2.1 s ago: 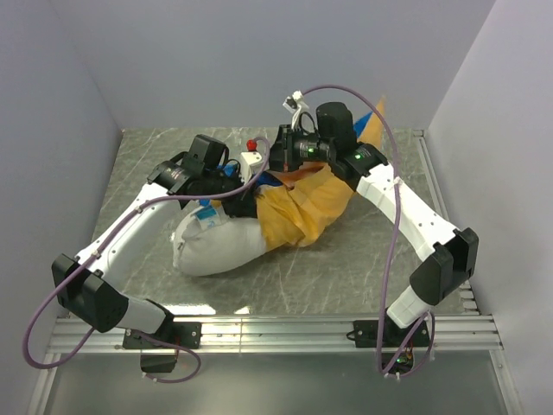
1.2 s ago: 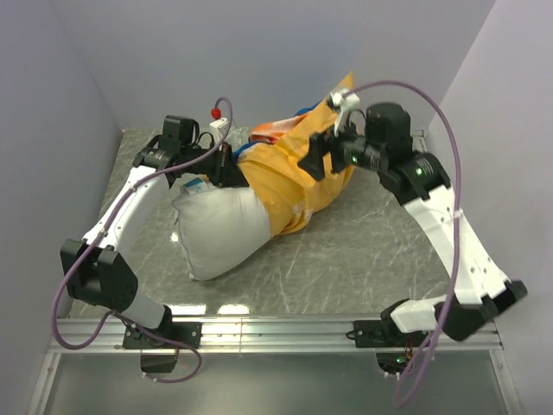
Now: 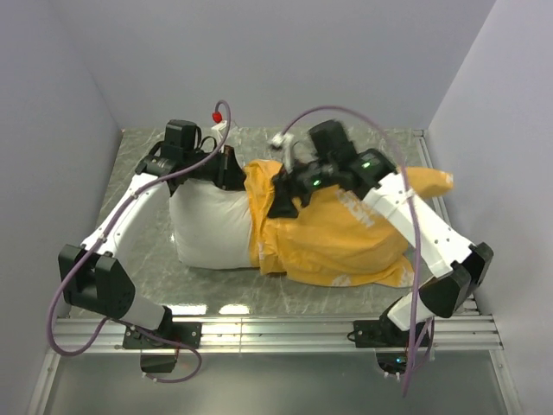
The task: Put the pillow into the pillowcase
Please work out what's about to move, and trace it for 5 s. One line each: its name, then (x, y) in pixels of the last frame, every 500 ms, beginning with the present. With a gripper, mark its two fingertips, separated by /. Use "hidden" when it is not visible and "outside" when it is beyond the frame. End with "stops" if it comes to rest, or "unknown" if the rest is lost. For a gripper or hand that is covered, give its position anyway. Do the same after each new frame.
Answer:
white pillow: (283, 227) (283, 229) (284, 241) (282, 243) (283, 240) (289, 240) (299, 232) (297, 220) (296, 213) (318, 216) (323, 216)
blue and yellow Mickey Mouse pillowcase: (334, 225) (329, 223) (329, 232) (325, 231) (328, 228) (331, 227) (338, 228) (336, 220) (334, 210) (357, 211) (367, 209)
robot's left gripper: (254, 186)/(255, 186) (259, 216)/(259, 217) (260, 228)/(261, 229) (260, 232)/(260, 233) (264, 229)/(264, 230) (269, 233)/(269, 235) (276, 246)/(277, 265) (205, 194)/(228, 209) (197, 214)/(211, 205) (234, 229)/(243, 224) (217, 226)/(232, 219)
robot's right gripper: (268, 215)/(276, 198) (306, 149)/(324, 140) (294, 201)/(294, 201) (256, 206)/(256, 206) (244, 214)/(244, 214) (252, 200)/(256, 198) (308, 228)/(318, 224) (295, 192)/(303, 185) (286, 173)/(298, 156) (239, 180)/(254, 165) (260, 203)/(276, 192)

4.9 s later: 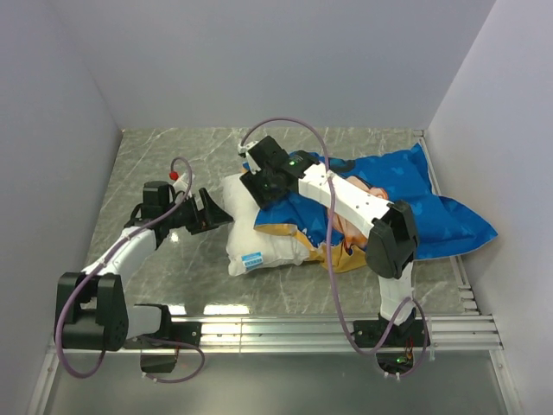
white pillow: (323, 216) (324, 216) (324, 216) (333, 213) (336, 220) (331, 218) stops
blue and yellow Mickey Mouse pillowcase: (366, 209) (367, 209) (367, 209) (358, 211) (353, 223) (344, 220) (342, 220) stops
robot's left gripper: (218, 225)/(232, 219) (220, 228)/(234, 219) (227, 227)/(237, 219) (252, 207)/(252, 207) (252, 207)/(252, 205) (186, 173)/(197, 165) (225, 171)/(237, 161) (251, 169)/(257, 164) (232, 155)/(232, 155) (254, 164)/(272, 165) (231, 158)/(231, 158)
robot's right gripper: (260, 204)/(275, 193) (267, 197)/(283, 187) (270, 202)/(270, 202) (203, 229)/(203, 229) (234, 301)/(233, 299) (278, 186)/(291, 173) (363, 206)/(382, 199) (364, 206)/(382, 200) (363, 205)/(382, 198) stops

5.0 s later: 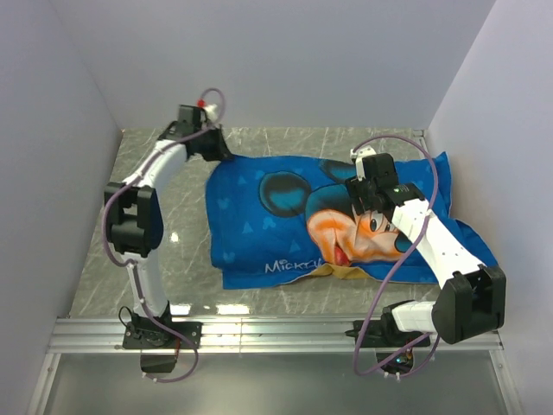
white pillow: (328, 218) (318, 211) (318, 212) (318, 209) (312, 201) (311, 199) (311, 196) (303, 190) (299, 188) (299, 194) (301, 209)
blue and yellow Mickey Mouse pillowcase: (339, 220) (327, 213) (327, 215) (323, 212) (319, 203) (318, 201) (317, 198) (307, 191) (301, 189) (301, 193) (308, 198)
robot's left gripper: (231, 158)/(231, 158) (182, 156)/(204, 154) (195, 240)/(209, 254) (193, 245)/(193, 245) (163, 210)/(182, 229) (188, 224)/(206, 243) (196, 229)/(205, 236) (195, 196)/(195, 196) (191, 193)/(191, 193) (185, 182)/(185, 182) (182, 178)/(183, 178)
robot's right gripper: (362, 204)/(384, 196) (353, 193)/(378, 183) (346, 221)/(367, 211) (344, 217)/(364, 207) (346, 206)/(367, 193) (381, 265)/(399, 245) (387, 248)/(387, 248) (403, 197)/(403, 197) (389, 229)/(410, 207) (417, 195)/(417, 195) (452, 135)/(452, 135)

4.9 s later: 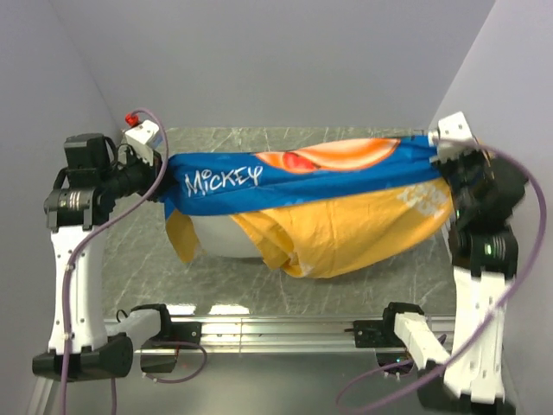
white pillow: (302, 214) (293, 175) (297, 166) (326, 182) (333, 185) (330, 185) (327, 185) (327, 185) (327, 185) (327, 183) (321, 175)
blue and yellow Mickey Mouse pillowcase: (309, 201) (297, 179) (299, 176) (322, 196) (327, 201) (327, 201) (324, 201) (323, 202) (323, 202) (323, 201) (317, 192)
robot's left gripper: (178, 178)/(178, 178) (181, 182)/(195, 179) (200, 174)/(211, 175) (247, 212)/(256, 218) (223, 199)/(239, 208) (229, 209)/(229, 209) (183, 177)/(199, 182) (205, 207)/(218, 206) (182, 193)/(197, 188) (167, 194)/(182, 186) (195, 214)/(210, 214)
robot's right gripper: (460, 143)/(460, 143) (376, 131)/(399, 117) (324, 138)/(346, 120) (314, 157)/(324, 148) (299, 198)/(305, 189) (308, 194)/(318, 183) (308, 190)/(308, 190) (279, 217)/(294, 192) (250, 235)/(263, 207) (269, 224)/(270, 223) (263, 175)/(263, 174)

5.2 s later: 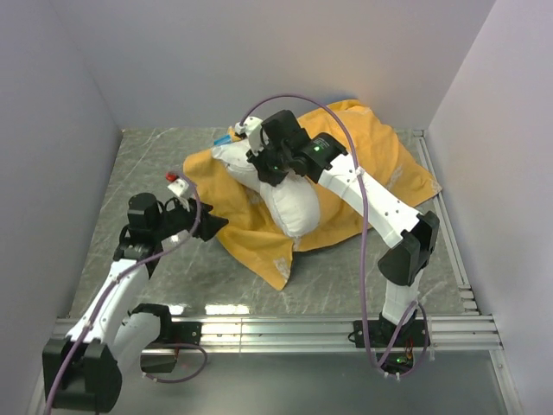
white pillow: (315, 168) (312, 176) (311, 181) (313, 181) (316, 182) (316, 188) stops
blue and yellow Mickey Mouse pillowcase: (313, 185) (314, 195) (312, 199) (314, 197) (315, 197) (317, 203) (318, 206) stops
robot's left gripper: (212, 208)/(227, 220) (254, 224)/(253, 244) (272, 230)/(266, 247) (280, 223)/(271, 235) (274, 231)/(274, 231) (253, 245)/(253, 245) (235, 262)/(235, 262) (244, 256)/(237, 265) (257, 251)/(245, 267) (259, 271)/(259, 271) (265, 273)/(265, 273)
robot's right gripper: (261, 178)/(261, 177) (257, 199)/(258, 198) (256, 206)/(256, 205) (258, 207)/(259, 206) (265, 204)/(266, 203) (260, 219)/(261, 218) (267, 222)/(268, 221) (260, 239)/(261, 239) (259, 240)/(260, 239) (259, 237)/(260, 237) (255, 223)/(256, 223)

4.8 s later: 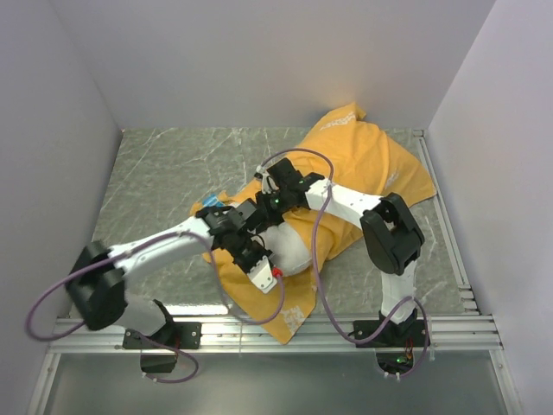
robot's left gripper: (266, 272)/(266, 272) (263, 267)/(263, 267) (271, 239)/(271, 239) (269, 259)/(269, 259) (266, 259)/(266, 259) (266, 243)/(266, 243) (261, 275)/(261, 275) (246, 231)/(254, 261) (170, 185)/(201, 194) (167, 193)/(195, 189) (174, 198)/(199, 189)
robot's right gripper: (257, 231)/(259, 231) (256, 225)/(257, 225) (257, 246)/(258, 245) (260, 223)/(269, 214) (282, 264)/(285, 260) (277, 265)/(281, 260) (278, 239)/(287, 226) (240, 234)/(255, 216) (220, 245)/(237, 218) (233, 247)/(247, 223) (243, 230)/(243, 230)

